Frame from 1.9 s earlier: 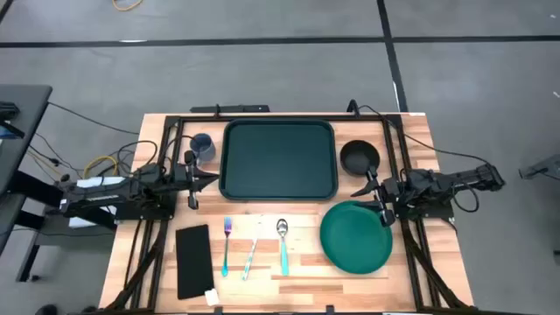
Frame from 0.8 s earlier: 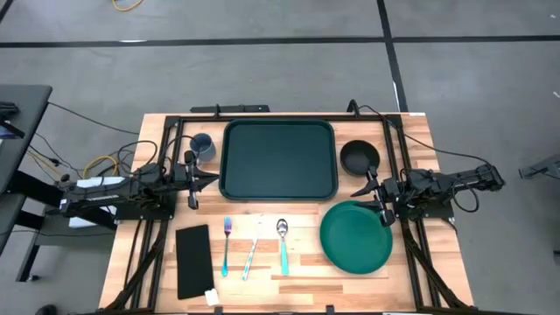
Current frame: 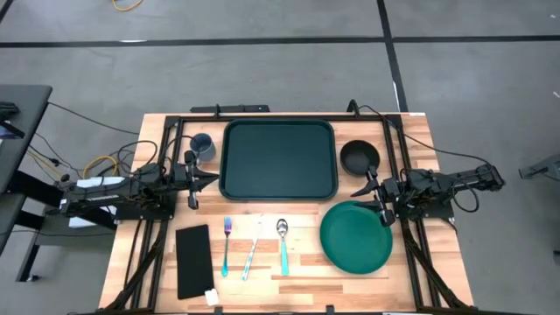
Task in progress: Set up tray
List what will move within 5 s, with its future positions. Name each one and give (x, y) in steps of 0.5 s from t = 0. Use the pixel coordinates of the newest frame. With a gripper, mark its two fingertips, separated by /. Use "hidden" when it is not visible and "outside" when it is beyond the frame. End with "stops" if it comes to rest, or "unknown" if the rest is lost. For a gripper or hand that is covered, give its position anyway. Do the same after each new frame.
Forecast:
blue-grey mug: (202, 148) (202, 148) (202, 148) (202, 148) (202, 148) (202, 148) (202, 148) (202, 149) (211, 145) (221, 139) (232, 132)
robot's left gripper: (220, 177)/(220, 177) (219, 182)/(219, 182) (207, 157)/(208, 158) (199, 151)/(204, 155) (202, 148)/(206, 152) (203, 151)/(207, 155) (203, 150)/(207, 155) (203, 153)/(206, 157) (202, 152)/(204, 154) (220, 136)/(220, 136) (232, 134)/(232, 134)

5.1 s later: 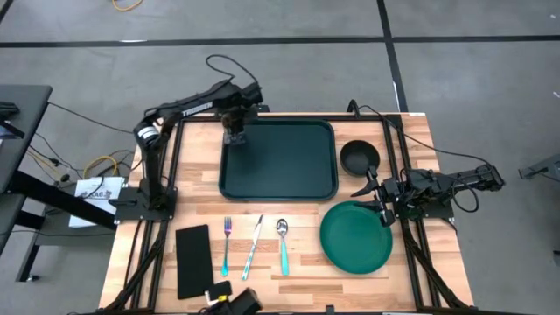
robot's left gripper: (236, 132)/(236, 132) (241, 133)/(241, 133) (242, 134)/(242, 134) (241, 135)/(242, 136) (240, 127)/(241, 131) (263, 111)/(265, 115) (249, 104)/(250, 109) (234, 118)/(235, 122) (227, 132)/(227, 135) (225, 145)/(226, 147) (222, 160)/(222, 162)
robot's right gripper: (353, 204)/(351, 197) (353, 204)/(351, 197) (353, 204)/(351, 197) (353, 204)/(351, 197) (353, 204)/(351, 197) (353, 204)/(351, 197) (353, 204)/(351, 197) (378, 180)/(374, 174) (405, 144)/(400, 140) (352, 162)/(349, 157) (330, 175)/(330, 170)

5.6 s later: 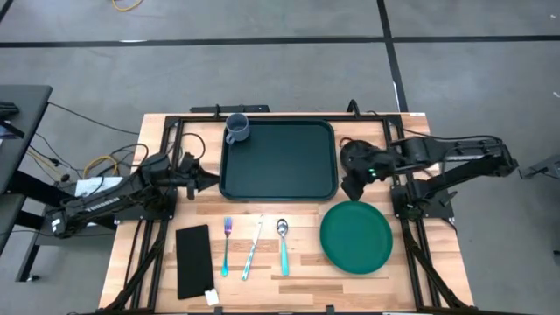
robot's left gripper: (220, 178)/(220, 181) (217, 187)/(218, 190) stops
robot's right gripper: (343, 180)/(347, 175) (351, 187)/(354, 181) (364, 204)/(368, 199) (378, 214)/(385, 212) (372, 230)/(379, 230) (373, 246)/(380, 246) (345, 250)/(352, 248) (324, 255)/(329, 251) stops

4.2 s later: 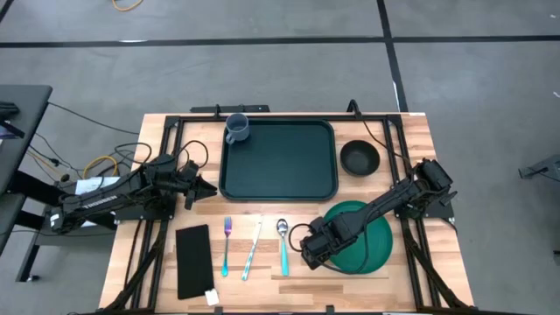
green plate: (356, 237) (356, 237) (353, 238) (354, 234) (342, 218) (327, 203) (310, 186) (305, 175) (307, 170) stops
robot's right gripper: (323, 254)/(329, 250) (323, 254)/(329, 250) (321, 256)/(326, 252) (325, 251)/(326, 250) (319, 239)/(319, 239) (312, 225)/(312, 225) (304, 212)/(304, 212) (299, 201)/(300, 201) (298, 199)/(298, 199) (298, 192)/(298, 192) (296, 194)/(297, 191)

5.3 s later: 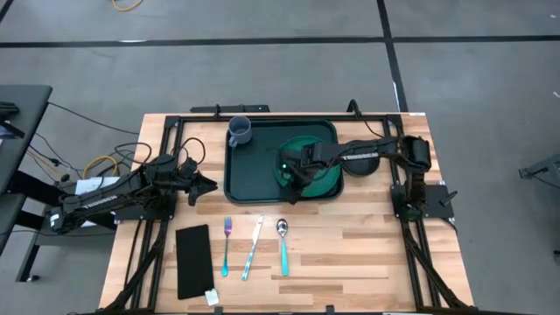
black bowl: (360, 158) (360, 158) (360, 158) (360, 158) (360, 158) (360, 158) (360, 158) (360, 158) (362, 161) (362, 153) (347, 146)
robot's right gripper: (292, 191)/(294, 189) (337, 160)/(341, 158) (348, 177)/(351, 175) (349, 176)/(352, 173) (350, 172)/(353, 169) (350, 173)/(353, 171) (350, 174)/(353, 171) (353, 178)/(355, 175) (352, 176)/(352, 175) (352, 169)/(352, 169) (328, 155)/(328, 155)

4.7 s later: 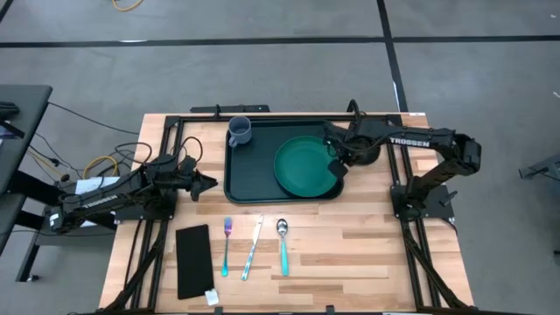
black bowl: (361, 147) (338, 146) (317, 154) (310, 157) (310, 159) stops
robot's left gripper: (217, 181)/(218, 184) (217, 180)/(218, 183) (217, 180)/(218, 183) (217, 180)/(218, 183) (217, 180)/(218, 182) (217, 179)/(218, 182) (217, 179)/(218, 181) (217, 180)/(218, 182) (220, 176)/(220, 178) (208, 182)/(208, 184) (205, 213)/(207, 215)
robot's right gripper: (347, 160)/(347, 160) (326, 162)/(326, 162) (318, 174)/(318, 174) (307, 176)/(307, 176) (309, 174)/(309, 174) (309, 177)/(309, 177) (309, 182)/(309, 177) (283, 159)/(284, 153) (324, 149)/(321, 144) (326, 198)/(324, 194) (332, 217)/(332, 213)

